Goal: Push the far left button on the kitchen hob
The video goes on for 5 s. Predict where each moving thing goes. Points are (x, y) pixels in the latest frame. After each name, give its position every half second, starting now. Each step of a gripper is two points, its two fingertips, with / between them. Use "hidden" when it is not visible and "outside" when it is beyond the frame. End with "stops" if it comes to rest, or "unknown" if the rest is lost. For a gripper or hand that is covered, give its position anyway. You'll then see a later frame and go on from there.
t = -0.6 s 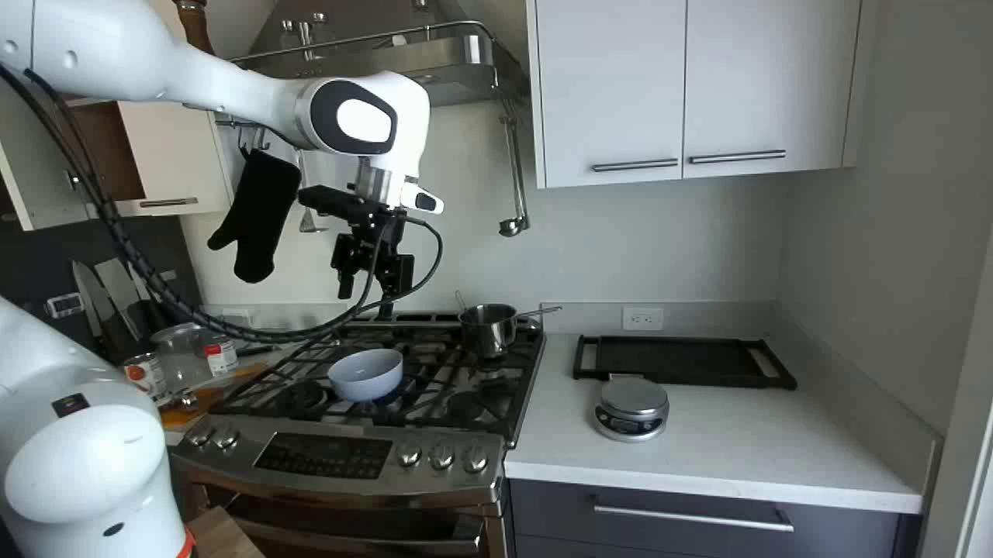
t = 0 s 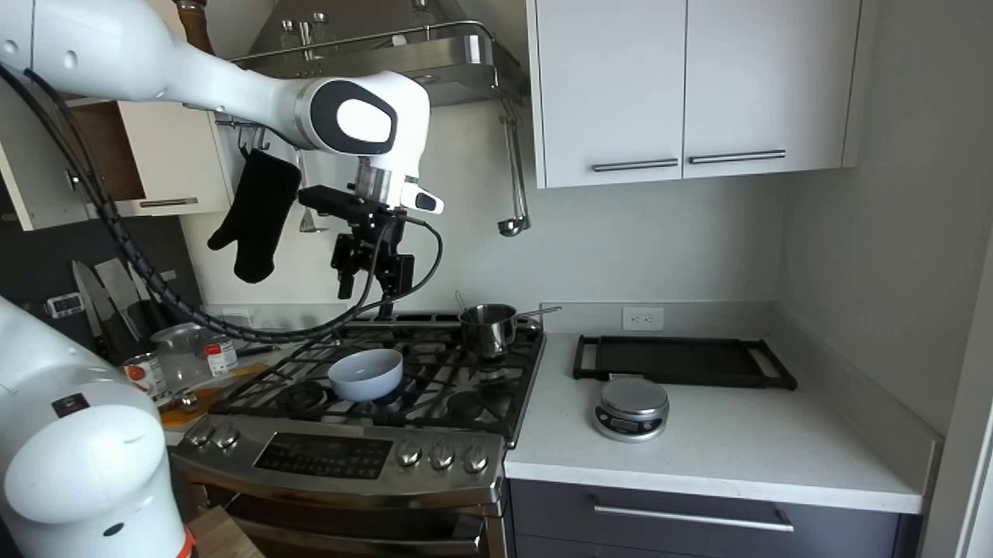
black robot gripper: (343, 298)/(385, 316) (327, 272)/(370, 280) (311, 246)/(356, 243) (294, 211)/(340, 199) (274, 142)/(318, 125) (271, 121)/(312, 101) (286, 95)/(314, 75) (290, 77)/(306, 64) (289, 65)/(295, 60) (291, 69)/(296, 66) (306, 74)/(310, 71)

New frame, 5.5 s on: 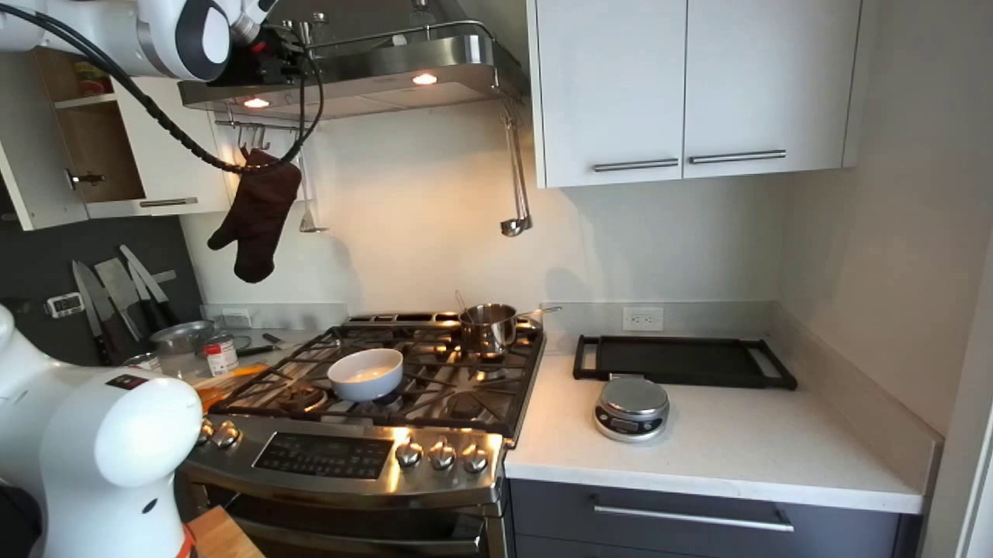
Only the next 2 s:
black robot gripper: (309, 74)/(313, 71) (309, 76)/(314, 73) (315, 74)/(320, 71) (305, 77)/(310, 74) (270, 119)/(276, 115)

